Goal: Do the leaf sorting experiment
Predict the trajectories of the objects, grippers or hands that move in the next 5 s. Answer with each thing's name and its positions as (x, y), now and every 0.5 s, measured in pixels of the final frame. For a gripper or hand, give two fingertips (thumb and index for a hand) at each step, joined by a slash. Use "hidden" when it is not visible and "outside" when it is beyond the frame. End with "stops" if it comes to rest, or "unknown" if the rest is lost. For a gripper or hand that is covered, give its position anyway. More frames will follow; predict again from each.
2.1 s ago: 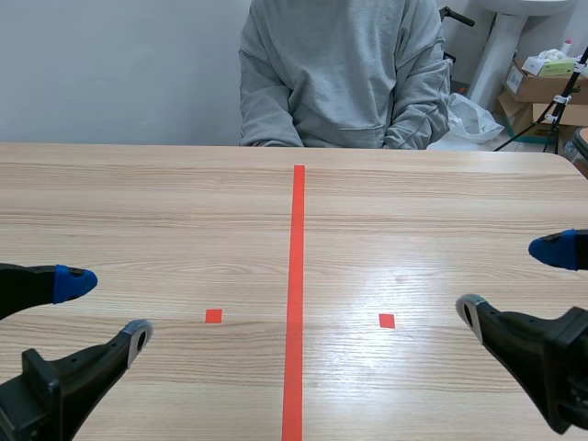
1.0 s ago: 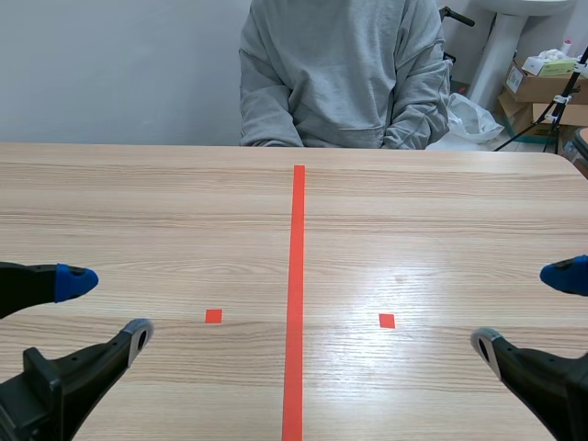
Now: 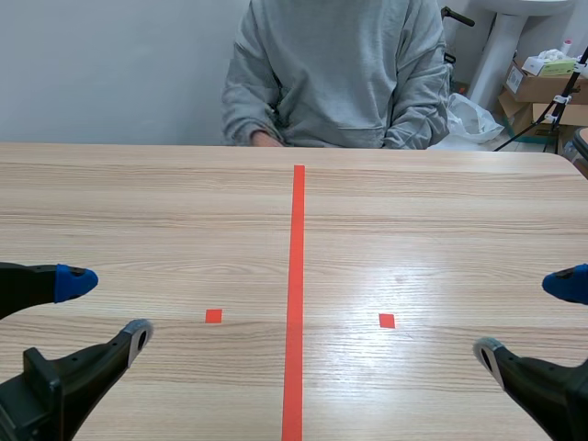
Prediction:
hand on the left: (288, 151)/(284, 162) (285, 201)/(288, 216) (283, 243)/(292, 263) (280, 250)/(278, 270) (277, 248)/(257, 267) outside outside outside outside outside outside
robot's right gripper: (483, 353)/(542, 292) (483, 353)/(542, 292) (482, 352)/(541, 292) (482, 352)/(541, 291) (482, 351)/(541, 291) (482, 351)/(541, 291) (482, 351)/(541, 291) (493, 365)/(551, 300) (439, 307)/(483, 257) (341, 265)/(375, 224) (278, 273)/(308, 237)

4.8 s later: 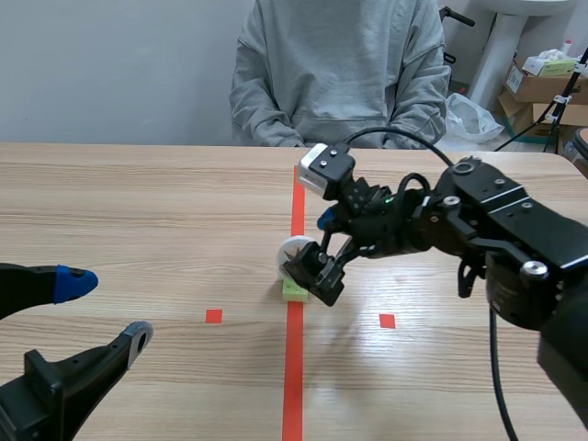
white maple-leaf card with light green brick: (299, 266) (299, 266) (298, 266) (298, 266) (297, 266) (391, 250) (486, 233) (530, 234) (534, 243) stops
robot's right gripper: (285, 268)/(316, 229) (288, 263)/(313, 235) (283, 259)/(301, 239) (292, 262)/(306, 248) (298, 260)/(301, 257) (396, 203)/(400, 201) (529, 198)/(533, 198) (529, 232)/(534, 232) (514, 228)/(560, 234) (505, 230)/(570, 232) (525, 275)/outside

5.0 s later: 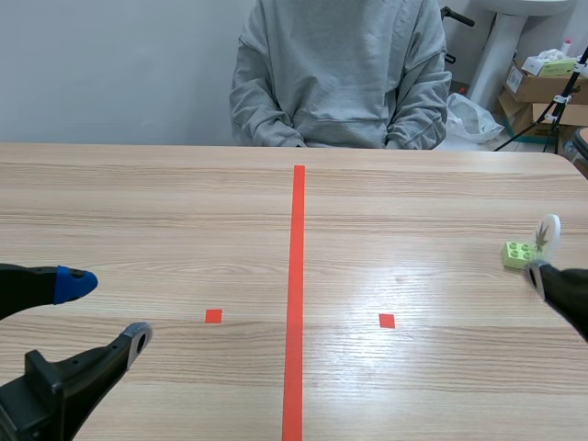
white ginkgo-leaf card with yellow brick: hidden hidden (309, 128) (299, 236) (297, 259) stops
hand on the left: outside outside (301, 120)/(300, 134) (278, 221)/(288, 242) (275, 227)/(241, 256) outside outside outside outside outside outside
robot's right gripper: (525, 275)/outside (503, 308)/(562, 261) (499, 300)/(558, 255) (499, 300)/(558, 255) (499, 300)/(558, 255) (499, 300)/(558, 255) (499, 300)/(558, 255) (499, 300)/(558, 255) (499, 300)/(558, 255) (502, 309)/(562, 260) (425, 276)/(470, 222)

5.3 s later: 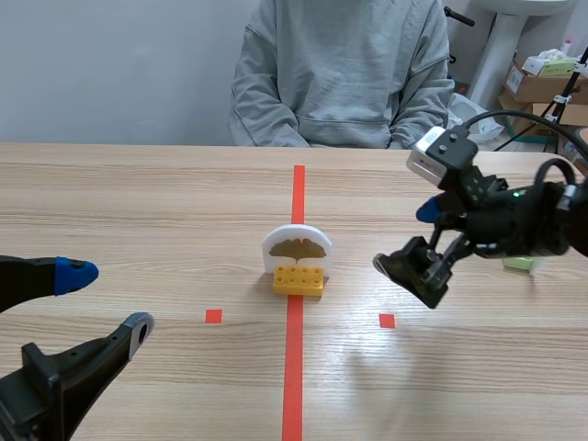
white ginkgo-leaf card with yellow brick: (297, 259) (297, 259) (297, 259) (295, 265) (337, 273) (447, 281) (557, 289) (555, 294) (554, 300) stops
hand on the left: outside outside outside outside (306, 43)/(307, 52) outside outside outside (309, 149)/(306, 162) stops
hand on the right: outside outside outside outside (366, 58)/(357, 62) outside outside outside (337, 150)/(334, 162) outside outside
robot's right gripper: (376, 261)/(413, 218) (277, 265)/(311, 223) (271, 271)/(301, 240) (286, 260)/(292, 254) (293, 251)/(296, 248) (454, 195)/(458, 194) (570, 273)/(575, 274) (575, 287)/(580, 288) (552, 281)/(574, 285) (549, 278)/outside outside

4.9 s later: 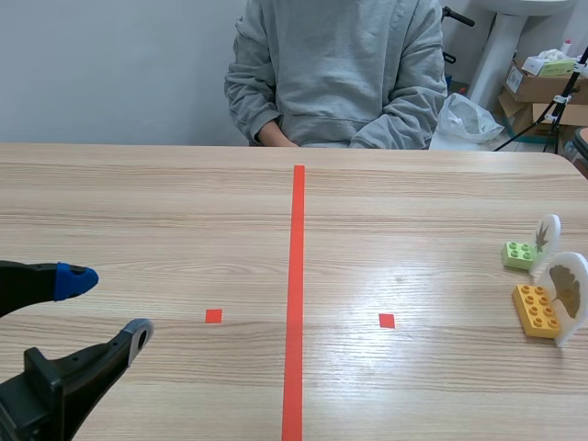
white leafy-sprig card with lime green brick: hidden hidden hidden (322, 111) (303, 202) (297, 245) (297, 250) stops
hand on the left: (305, 150)/(302, 163) (305, 147)/(306, 161) (312, 145)/(310, 160) (317, 116)/(321, 133) (310, 185)/(290, 201) (339, 229)/(295, 217) (327, 168)/(306, 174) outside outside outside outside
robot's left gripper: (101, 283)/(147, 321) (101, 276)/(147, 313) (100, 269)/(146, 296) (101, 281)/(147, 314) (101, 283)/(147, 319) (101, 283)/(147, 319) (101, 283)/(147, 319) (101, 283)/(147, 319) (101, 283)/(147, 319) (101, 286)/(147, 321) (131, 253)/(165, 291)
robot's right gripper: outside (498, 275)/(562, 227) (431, 321)/(488, 264) (433, 326)/(489, 270) stops

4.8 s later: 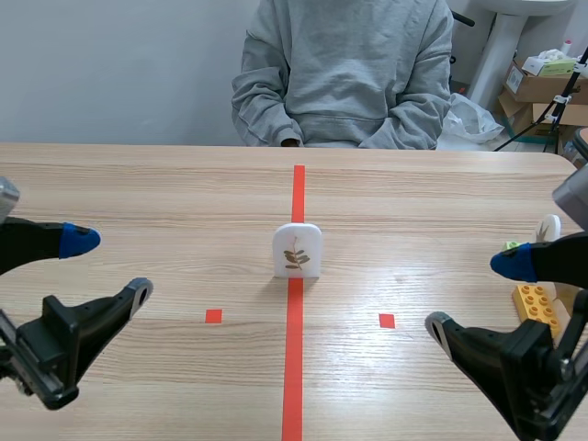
white leafy-sprig card with lime green brick: (297, 250) (297, 250) (297, 250) (297, 250) (297, 252) (300, 248) (264, 227) (166, 200) (103, 191) (93, 206) (93, 206)
hand on the left: outside (346, 125)/(331, 149) (313, 102)/(319, 115) outside outside outside outside outside outside outside outside
robot's left gripper: (104, 245)/(148, 281) (180, 251)/(207, 285) (250, 241)/(272, 273) (288, 239)/(310, 271) (296, 243)/(309, 261) (303, 250)/(304, 251) (253, 176)/(254, 177) (131, 176)/(133, 177) (98, 181)/(100, 181) (97, 199)/(98, 199) (75, 191)/(128, 204)

